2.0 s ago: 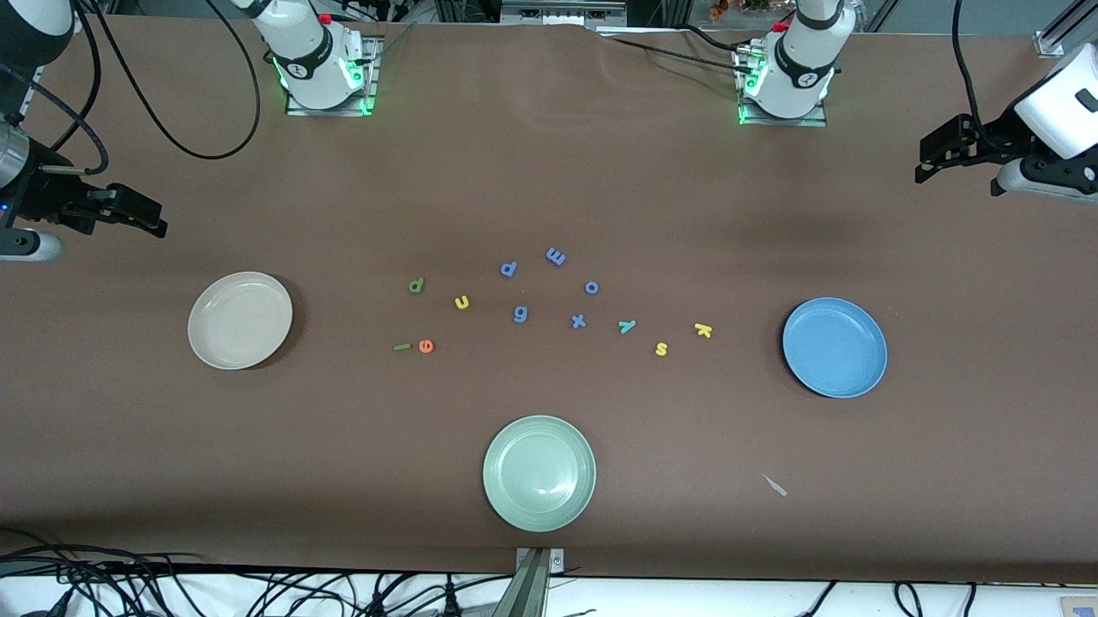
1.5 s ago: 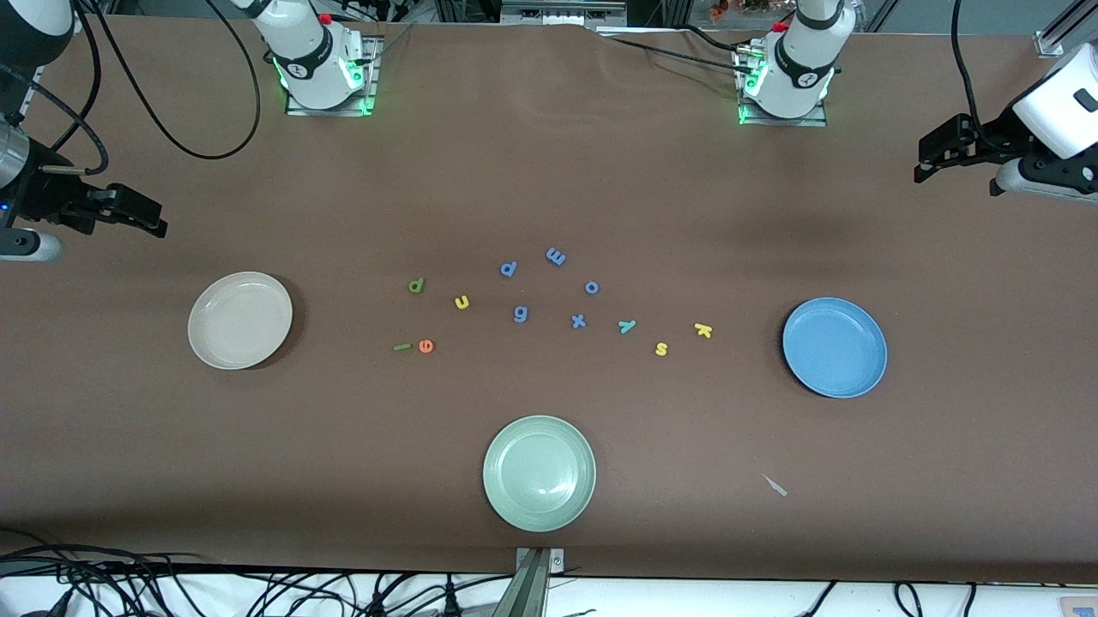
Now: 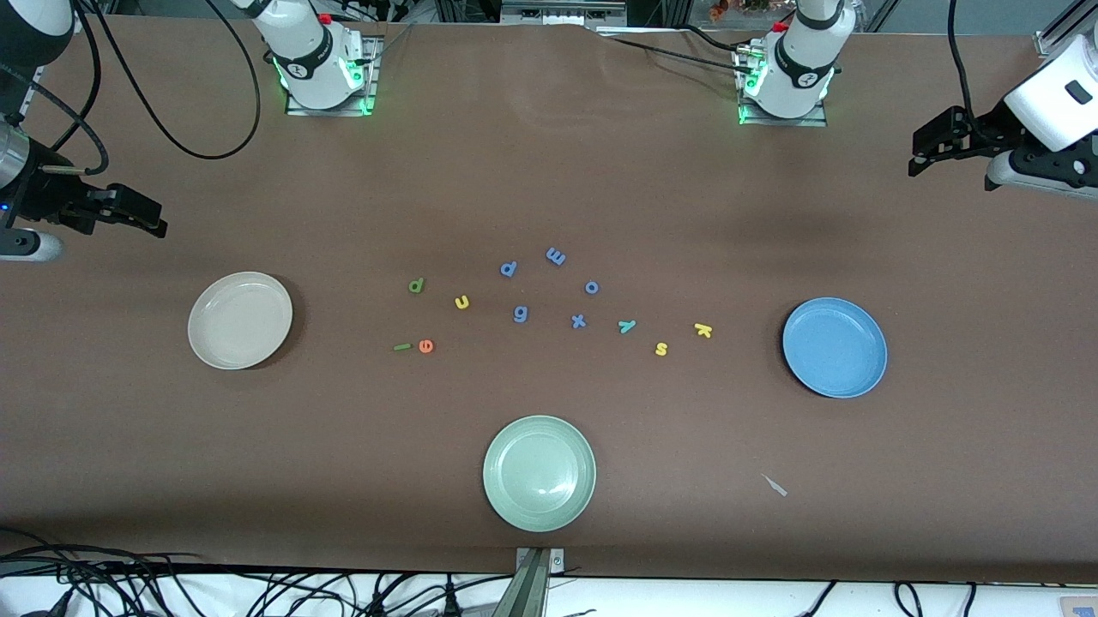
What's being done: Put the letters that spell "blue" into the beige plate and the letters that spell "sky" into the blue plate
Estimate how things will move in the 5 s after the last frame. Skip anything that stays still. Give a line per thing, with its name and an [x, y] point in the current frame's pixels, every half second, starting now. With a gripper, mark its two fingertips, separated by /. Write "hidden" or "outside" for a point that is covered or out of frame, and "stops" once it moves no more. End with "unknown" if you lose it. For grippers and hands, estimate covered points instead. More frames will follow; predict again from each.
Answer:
robot's left gripper: [913, 169]/[983, 183] [926, 173]/[1000, 184] [929, 178]/[1002, 188] [929, 178]/[1003, 188] [933, 178]/[1007, 188] [929, 172]/[1003, 181] [923, 159]/[994, 169] [924, 172]/[997, 182] stops

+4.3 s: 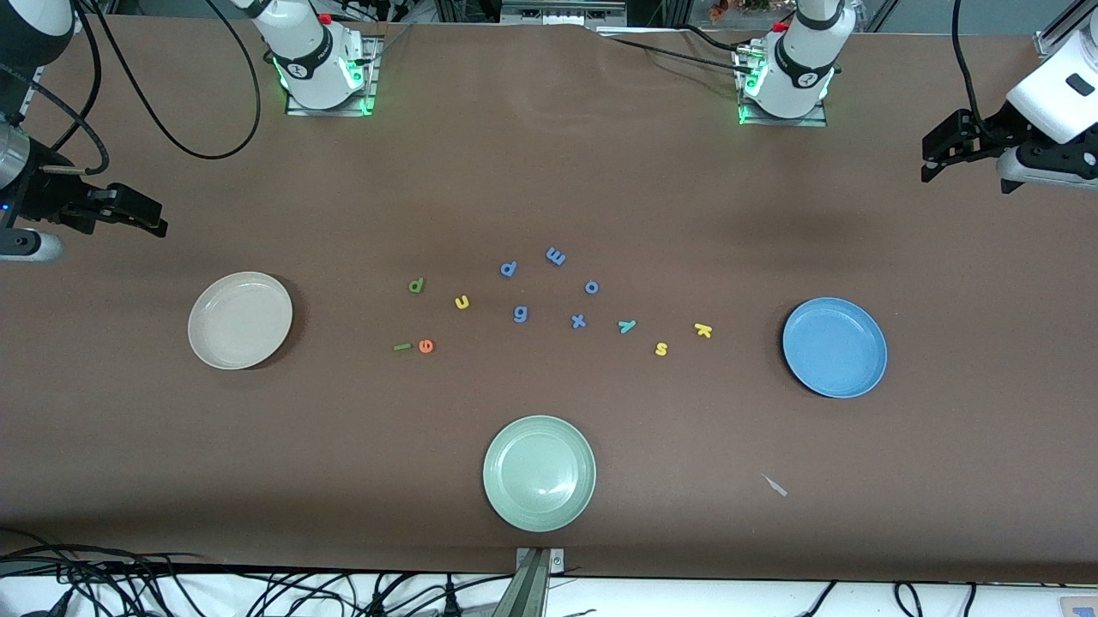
green letter b: [417, 284] [417, 284] [417, 284] [417, 284] [417, 284] [417, 284] [417, 284] [417, 284] [417, 284] [388, 295] [359, 307]
robot's left gripper: [926, 176]/[999, 186] [926, 176]/[999, 186] [926, 176]/[999, 186] [926, 176]/[999, 186] [919, 176]/[992, 187] [903, 194]/[975, 208] [828, 253]/[889, 272] [752, 315]/[803, 334] [715, 315]/[759, 335] [683, 323]/[724, 337] [678, 319]/[718, 333]
robot's right gripper: [96, 228]/[162, 231] [96, 228]/[162, 231] [97, 229]/[163, 231] [165, 242]/[231, 239] [284, 278]/[340, 278] [357, 280]/[404, 287] [386, 273]/[428, 283] [396, 276]/[436, 287] [403, 278]/[431, 286] [411, 283]/[422, 286] [354, 300]/[366, 302]

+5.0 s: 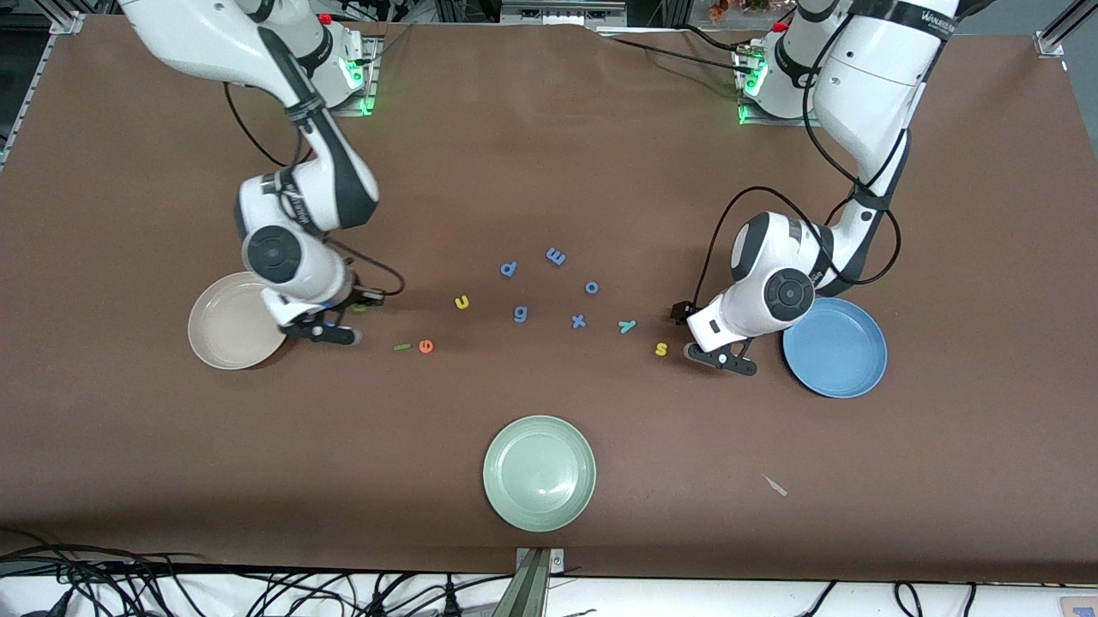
green letter b: [359, 307] [295, 321] [249, 331] hidden [249, 331] [249, 331] [249, 331] [249, 331] [249, 331] hidden hidden
yellow letter k: hidden hidden hidden [775, 339] [808, 338] [808, 338] [808, 338] [808, 338] [808, 338] hidden hidden
robot's left gripper: [678, 319]/[719, 332] [687, 321]/[715, 330] [692, 322]/[709, 328] [775, 328]/[793, 334] [787, 318]/[823, 330] [718, 321]/[756, 335] [647, 332]/[684, 344] [640, 342]/[675, 353] [651, 348]/[662, 352] [703, 360]/[714, 364] [820, 333]/[830, 338]
robot's right gripper: [351, 300]/[364, 302] [254, 314]/[267, 314] [225, 325]/[256, 323] [280, 331]/[327, 323] [356, 334]/[399, 311] [374, 350]/[401, 312] [389, 355]/[408, 316] [401, 353]/[410, 333] [403, 349]/[405, 345] [333, 347]/[336, 344] [265, 327]/[268, 324]

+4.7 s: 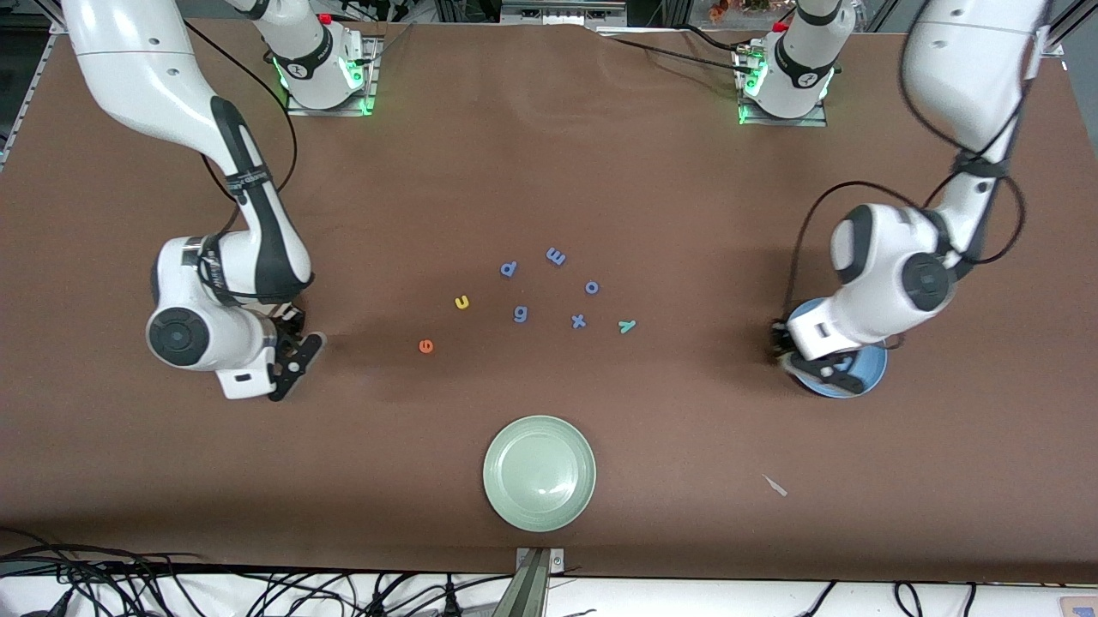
orange letter e: [425, 346] [425, 346] [425, 346] [425, 346] [425, 346] [425, 346] [425, 346] [425, 346] [413, 345] [396, 343] hidden
robot's left gripper: [774, 352]/[784, 356] [817, 328]/[836, 337] [741, 320]/[779, 338] [618, 297]/[657, 311] [613, 321]/[650, 337] [610, 320]/[643, 336] [613, 321]/[636, 334] [617, 325]/[630, 332] [706, 354]/[717, 360] [831, 352]/[842, 359] [838, 347]/[859, 361]
robot's right gripper: [294, 342]/[296, 338] [245, 318]/[249, 315] [232, 324]/[258, 305] [291, 327]/[336, 316] [358, 331]/[403, 334] [395, 339]/[438, 347] [408, 340]/[448, 347] [412, 342]/[442, 347] [420, 344]/[433, 347] [374, 341]/[388, 341] [272, 314]/[286, 311]

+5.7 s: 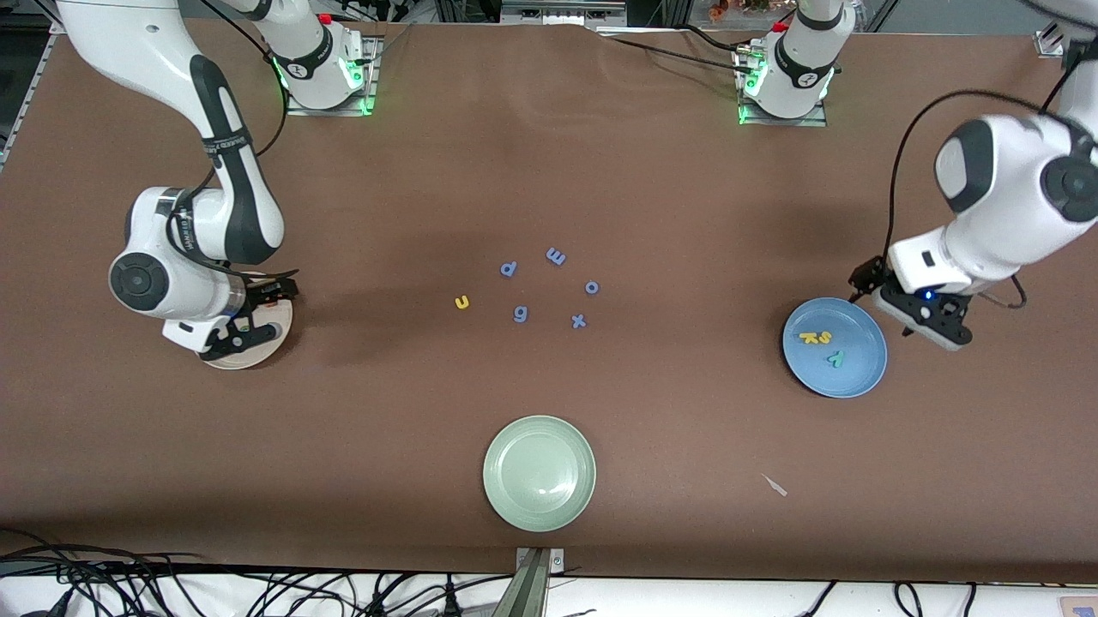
yellow letter u: [461, 302] [461, 302] [461, 302] [461, 302] [461, 302] [461, 302] [439, 309] [375, 321] [292, 322] [262, 321] [268, 320]
robot's left gripper: [854, 301]/[903, 331] [880, 221]/[942, 247] [922, 183]/[994, 200] [909, 197]/[982, 210] [908, 204]/[980, 215] stops
robot's right gripper: [246, 310]/[287, 296] [332, 310]/[375, 292] [401, 299]/[444, 282] [437, 301]/[478, 286] [440, 305]/[480, 290] [452, 304]/[464, 299] [450, 307]/[460, 303] [343, 324]/[355, 320] [259, 317]/[272, 315] [229, 318]/[266, 313] [217, 298]/[269, 287]

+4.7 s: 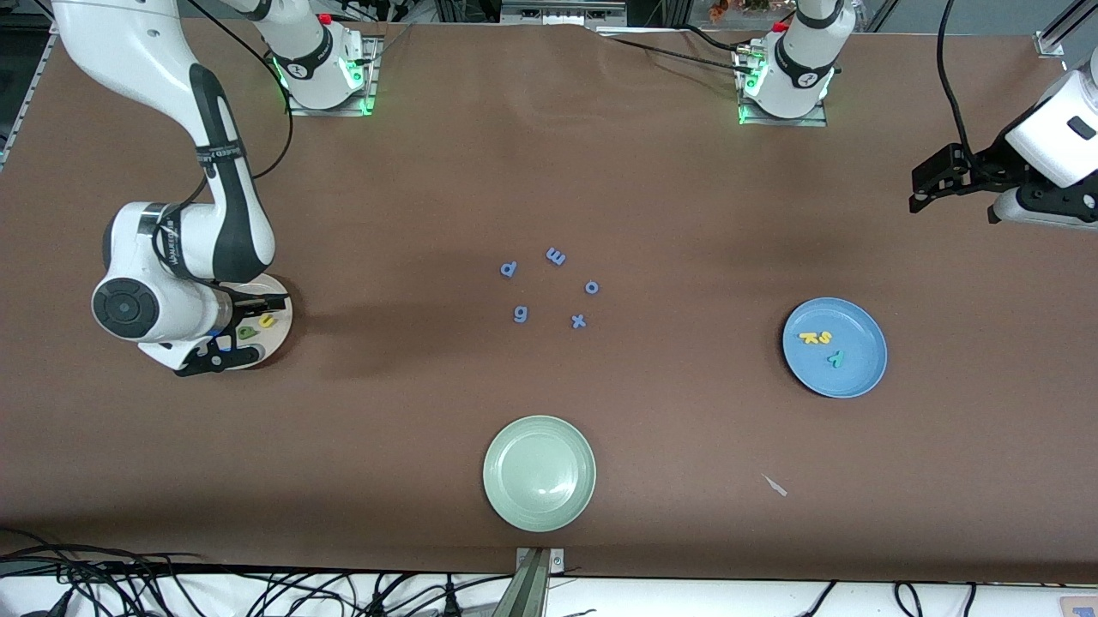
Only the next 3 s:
robot's right gripper: [224, 314]/[274, 305] [199, 288]/[256, 277] [185, 256]/[246, 244] [151, 228]/[213, 217] [116, 236]/[183, 227] [85, 234]/[153, 228] [92, 238]/[159, 232]

